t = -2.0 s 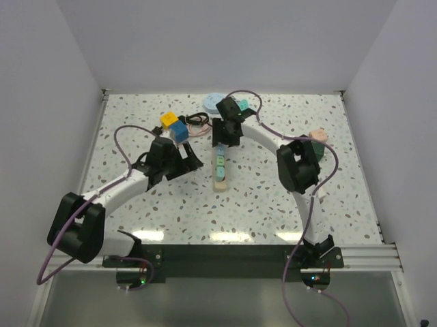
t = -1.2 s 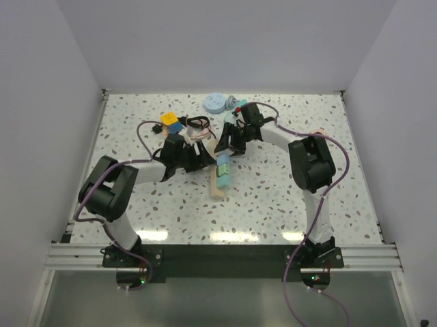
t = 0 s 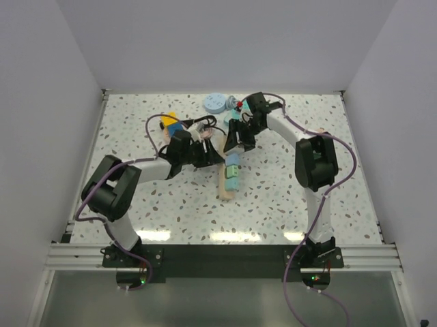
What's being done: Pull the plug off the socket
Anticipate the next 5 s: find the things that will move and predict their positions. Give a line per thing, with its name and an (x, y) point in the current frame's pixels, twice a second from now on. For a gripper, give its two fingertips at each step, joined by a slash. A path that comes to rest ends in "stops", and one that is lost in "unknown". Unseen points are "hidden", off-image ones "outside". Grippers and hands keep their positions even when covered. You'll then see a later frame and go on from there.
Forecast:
beige power strip with red sockets: (225, 168) (230, 173) (226, 177) (224, 180) (224, 181) (221, 182) (217, 183) (214, 185) stops
white plug adapter: (234, 149) (238, 154) (232, 158) (230, 161) (231, 162) (246, 153) (274, 148) (300, 156) (313, 164) (317, 164) (317, 164)
light blue plug: (232, 160) (237, 164) (231, 168) (229, 171) (229, 172) (227, 173) (223, 175) (221, 176) stops
light green plug: (232, 172) (238, 175) (232, 179) (230, 182) (230, 183) (227, 184) (223, 186) (220, 187) stops
teal plug: (232, 184) (239, 188) (233, 191) (231, 194) (231, 196) (228, 196) (223, 198) (219, 200) stops
robot's left gripper: (214, 161)/(223, 159) (206, 152)/(220, 148) (214, 153)/(227, 150) (217, 157)/(223, 155) (220, 153)/(226, 151) (219, 156)/(225, 154) (217, 157)/(223, 155) stops
robot's right gripper: (226, 151)/(236, 153) (228, 156)/(238, 158) (223, 160)/(233, 162) (220, 164)/(230, 166) (225, 160)/(234, 163) (223, 163)/(234, 165) (252, 140)/(261, 145) (291, 153)/(302, 159) (306, 157)/(326, 168) (283, 143)/(303, 154) (227, 160)/(243, 166)

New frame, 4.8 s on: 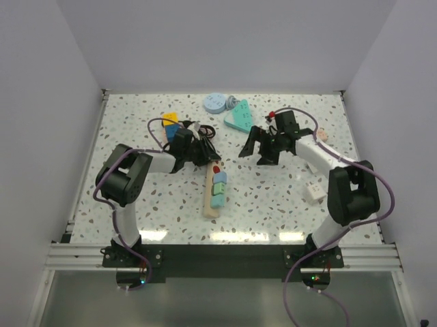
beige power strip with red sockets: (212, 185) (214, 185) (214, 185) (214, 185) (215, 184) (216, 182) (219, 181) (221, 180) (223, 179) (223, 178) (225, 173)
light blue plug: (220, 177) (221, 177) (221, 177) (221, 175) (239, 164) (279, 159) (308, 173) (315, 178) hidden hidden hidden
light green plug: (218, 188) (220, 188) (220, 188) (215, 185) (215, 184) (217, 183) (220, 182) (222, 180) (224, 180) (225, 180) (230, 174)
teal plug: (218, 201) (219, 201) (219, 201) (213, 198) (214, 197) (215, 195) (217, 194) (221, 193) (223, 193) (225, 192) (230, 185)
robot's left gripper: (216, 160)/(220, 158) (216, 159)/(221, 157) (216, 159)/(221, 157) (211, 165)/(223, 160) (212, 165)/(223, 162) (214, 164)/(224, 160) (216, 163)/(226, 159) (218, 162)/(227, 158) stops
robot's right gripper: (240, 155)/(257, 163) (220, 167)/(234, 172) (215, 177)/(219, 178) (215, 174)/(220, 175) (224, 167)/(229, 168) (281, 154)/(287, 156) (301, 159)/(321, 167) (251, 152)/(273, 157) (218, 174)/(239, 176) (222, 181)/(228, 181) (226, 172)/(231, 173)

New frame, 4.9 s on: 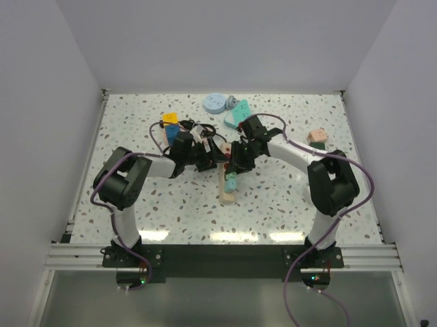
beige power strip with red sockets: (226, 173) (219, 170) (225, 166) (231, 164) (224, 167) (220, 169) (220, 168) (220, 168) (220, 165) stops
light green plug: (231, 174) (225, 173) (231, 168) (237, 166) (244, 161) (280, 157) (306, 166) (305, 163) hidden hidden hidden
teal plug: (231, 185) (225, 184) (230, 179) (237, 177) (229, 182) (224, 183) (223, 183) (223, 182) stops
robot's left gripper: (217, 165)/(229, 159) (223, 166)/(227, 164) (227, 161)/(232, 158) (233, 157)/(238, 155) (230, 160)/(234, 158) (223, 165)/(228, 162) (223, 164)/(228, 161) (223, 164)/(228, 161) (224, 159)/(229, 156) (224, 159)/(229, 156) (222, 162)/(230, 157)
robot's right gripper: (227, 173)/(232, 174) (221, 171)/(226, 172) (230, 166)/(235, 167) (236, 164)/(241, 165) (234, 166)/(239, 167) (279, 147)/(285, 149) (308, 166)/(317, 168) (292, 157)/(313, 165) (227, 169)/(245, 171) (215, 179)/(230, 179) (219, 181)/(226, 181)

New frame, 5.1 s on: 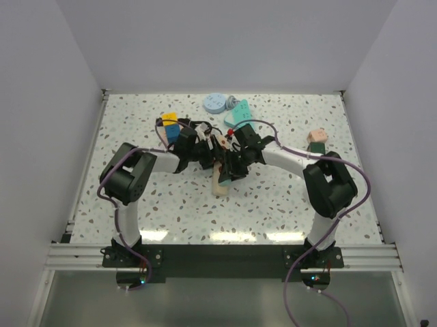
beige power strip with red sockets: (221, 165) (218, 160) (221, 159) (223, 158) (221, 159) (221, 163) (221, 161) (222, 132) (213, 95) (206, 101) (207, 118)
teal plug: (225, 180) (221, 176) (227, 174) (240, 164) (275, 153) (307, 169) (302, 174) stops
robot's left gripper: (221, 163)/(231, 158) (225, 168)/(229, 166) (228, 167)/(233, 165) (228, 167)/(233, 165) (228, 167)/(233, 166) (228, 172)/(232, 170) (225, 175)/(230, 173) (234, 129)/(238, 128) (218, 104)/(222, 101) (215, 107)/(219, 102) (216, 120)/(224, 105)
robot's right gripper: (220, 181)/(226, 181) (215, 175)/(221, 176) (222, 173)/(228, 174) (235, 164)/(240, 164) (271, 153)/(278, 154) (305, 169)/(312, 172) (297, 165)/(317, 174) (283, 146)/(303, 157) (279, 150)/(298, 161) (277, 152)/(296, 163) (276, 153)/(295, 164)

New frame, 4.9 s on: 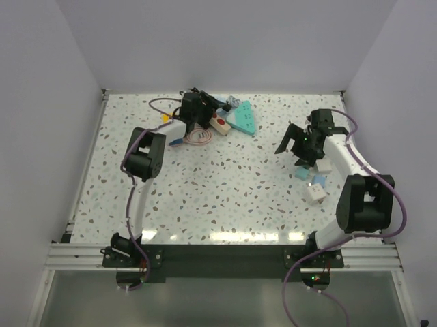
yellow cube adapter: (169, 121) hidden hidden hidden (171, 122) (177, 128) (196, 146) (213, 154) stops
dark blue cube adapter: (175, 138) (173, 137) (172, 137) (171, 135) (171, 135) (177, 141) (195, 160) (212, 173) stops
round pink socket with coiled cord: (174, 134) (174, 134) (174, 134) (174, 134) (174, 134) (180, 140) (199, 157) (214, 170) stops
robot's left gripper: (216, 119)/(224, 104) (207, 125)/(219, 108) (207, 128)/(221, 114) (192, 106)/(211, 97) (162, 116)/(183, 113) (170, 135)/(184, 135) (193, 161)/(207, 162) (206, 168)/(227, 165) (188, 149)/(208, 142) (173, 153)/(191, 144) (175, 164)/(193, 156)
robot's right gripper: (276, 153)/(295, 163) (275, 154)/(294, 165) (274, 156)/(293, 167) (273, 157)/(292, 167) (267, 157)/(286, 167) (262, 158)/(281, 166) (259, 158)/(278, 166) (254, 154)/(273, 161) (223, 151)/(244, 152) (201, 159)/(223, 155) (207, 163)/(222, 161)

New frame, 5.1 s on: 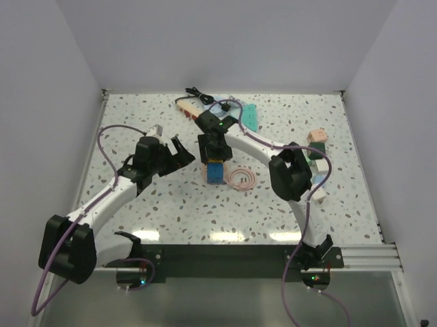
yellow cube adapter: (215, 157) (220, 162) (221, 163) (223, 162) (227, 159) (230, 155) (248, 133) (283, 140) (298, 142) (301, 140) (305, 136)
dark blue cube adapter: (215, 173) (222, 175) (224, 176) (224, 175) (228, 174) (227, 178) (225, 177) (225, 175) (226, 171) (227, 169) (228, 168)
round pink socket with coiled cord: (215, 171) (217, 174) (217, 176) (218, 175) (221, 173) (222, 175) (222, 173) (221, 171) (221, 168) stops
robot's left gripper: (176, 166)/(194, 157) (188, 172)/(204, 167) (200, 171)/(211, 168) (206, 170)/(211, 169) (210, 167)/(215, 165) (212, 170)/(216, 169) (209, 173)/(214, 172) (208, 170)/(213, 169) (209, 164)/(213, 162) (209, 162)/(213, 161) (210, 159)/(214, 158)
robot's right gripper: (207, 163)/(222, 161) (211, 163)/(224, 164) (210, 162)/(223, 165) (213, 163)/(225, 165) (218, 159)/(231, 161) (221, 162)/(235, 163) (238, 132)/(252, 134) (287, 136)/(300, 142) (289, 140)/(305, 148) (291, 126)/(311, 138) (225, 158)/(244, 161)

